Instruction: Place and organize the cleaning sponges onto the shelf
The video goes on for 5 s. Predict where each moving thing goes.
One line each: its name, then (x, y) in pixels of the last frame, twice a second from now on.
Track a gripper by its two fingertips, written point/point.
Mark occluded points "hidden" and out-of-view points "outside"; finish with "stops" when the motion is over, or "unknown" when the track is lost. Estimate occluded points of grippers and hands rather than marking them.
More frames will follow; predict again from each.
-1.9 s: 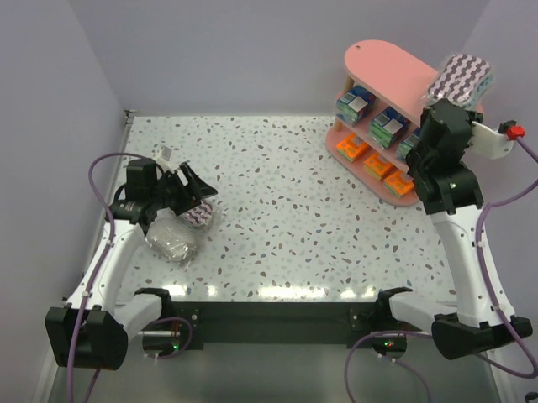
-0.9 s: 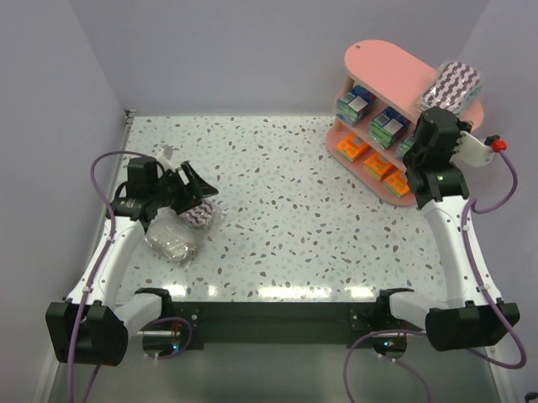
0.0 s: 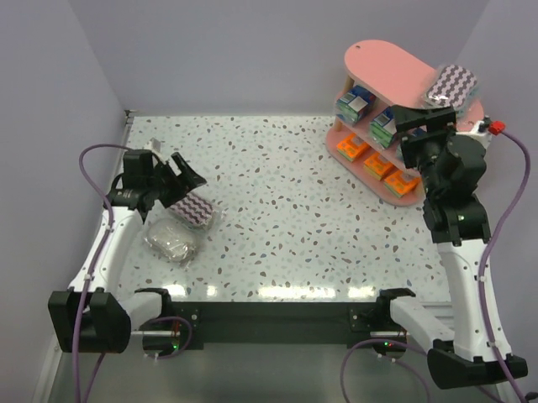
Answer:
wrapped zigzag sponge pack: (194, 210) (194, 210) (228, 214) (259, 223) (265, 224) (274, 195) (313, 97) (386, 72) (418, 64) (411, 69) (404, 72)
robot's left gripper: (185, 194)/(204, 181) (173, 198)/(187, 186) (213, 204)/(224, 194) (253, 218)/(262, 208) (253, 224)/(262, 214) (216, 181)/(231, 168) (196, 182)/(214, 170) (193, 186)/(211, 174) (195, 188)/(213, 177) (196, 190)/(215, 178) (197, 191)/(216, 179)
robot's right gripper: (394, 107)/(401, 132) (322, 188)/(341, 200) (297, 212)/(320, 219) (276, 230)/(298, 239) (279, 236)/(285, 240) (283, 219)/(287, 222) (318, 113)/(319, 117) (372, 92)/(372, 96) (412, 81)/(411, 84) (399, 71)/(398, 76) (400, 55)/(395, 80)

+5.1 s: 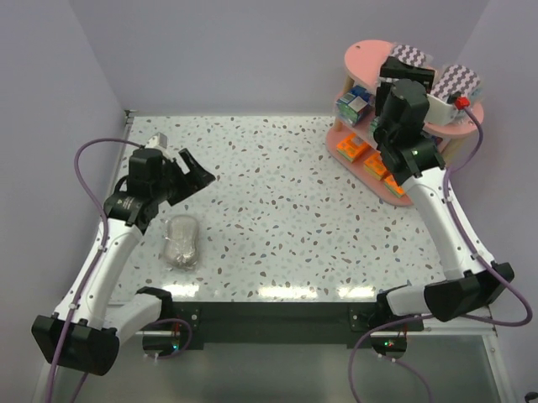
wrapped zigzag sponge pack with silver back: (182, 241) (182, 241) (186, 240) (209, 234) (221, 231) (218, 229) (216, 228) (228, 212) (267, 190) (294, 200) (276, 224)
robot's left gripper: (192, 189)/(213, 177) (176, 211)/(176, 211) (184, 243)/(184, 243) (216, 228)/(216, 228) (258, 204)/(258, 204) (220, 173)/(220, 173) (197, 183)/(197, 183) (194, 191)/(194, 191) (196, 196)/(196, 196) (197, 197)/(197, 197) (197, 202)/(197, 202)
robot's right gripper: (391, 58)/(389, 83) (315, 132)/(328, 143) (293, 196)/(309, 201) (290, 209)/(307, 213) (287, 217)/(305, 221) (257, 231)/(275, 234) (218, 239)/(238, 248) (232, 236)/(233, 236) (282, 190)/(282, 190) (296, 215)/(297, 214) (276, 256)/(290, 239)

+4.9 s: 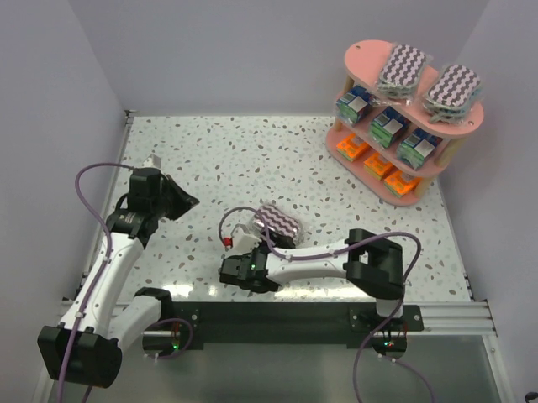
wrapped zigzag sponge pack with silver back: (277, 224) (272, 227) (272, 227) (268, 220) (265, 188) (293, 86) (338, 49) (368, 45) (370, 35) (365, 31) (366, 36)
robot's left gripper: (197, 200)/(197, 200) (201, 205)/(201, 205) (202, 205)/(202, 205) (203, 206)/(203, 206) (205, 209)/(205, 209) (205, 207)/(205, 207) (205, 208)/(205, 208) (205, 206)/(205, 206) (205, 206)/(205, 206) (205, 205)/(205, 205) (207, 212)/(207, 212)
robot's right gripper: (277, 252)/(290, 236) (278, 237)/(305, 232) (283, 237)/(301, 250) (284, 235)/(285, 236) (273, 207)/(273, 207) (299, 112)/(299, 112) (332, 73)/(332, 73) (357, 67)/(357, 67) (368, 48)/(368, 49) (358, 54)/(358, 55) (365, 55)/(364, 56)

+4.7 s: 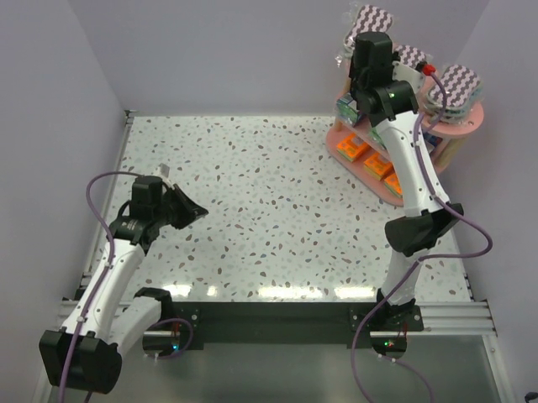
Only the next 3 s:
wrapped zigzag sponge pack with silver back: (367, 32) (365, 40) (363, 47) stops
robot's left gripper: (206, 211)/(206, 211) (207, 213)/(207, 213) (208, 212)/(208, 212) (207, 199)/(207, 199) (213, 169)/(222, 164) (197, 134)/(220, 133) (190, 117)/(215, 120)
robot's right gripper: (363, 52)/(363, 52) (364, 58)/(364, 60) (367, 52)/(364, 67) (377, 41)/(372, 62) (332, 119)/(336, 125) (338, 202)/(360, 214) (344, 232)/(368, 246)

